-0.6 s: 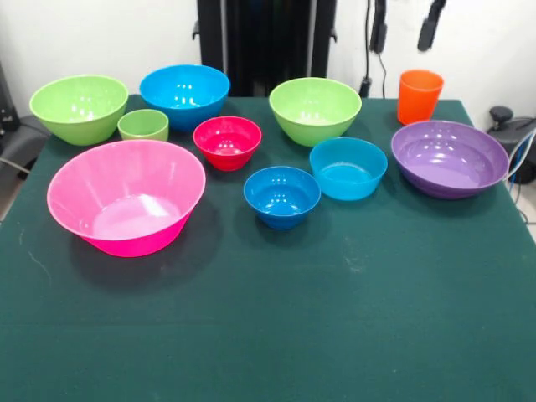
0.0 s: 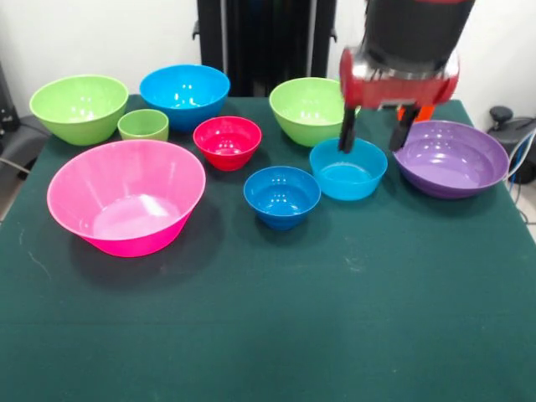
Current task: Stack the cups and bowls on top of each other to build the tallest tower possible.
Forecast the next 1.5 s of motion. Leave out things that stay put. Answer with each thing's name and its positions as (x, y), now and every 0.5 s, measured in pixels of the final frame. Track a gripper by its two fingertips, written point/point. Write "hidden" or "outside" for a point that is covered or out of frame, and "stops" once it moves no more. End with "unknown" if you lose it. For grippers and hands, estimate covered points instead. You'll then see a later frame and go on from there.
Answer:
gripper: (390, 157)/(353, 158) (359, 192)/(323, 191) (330, 198)/(296, 196) (315, 223)/(282, 220)

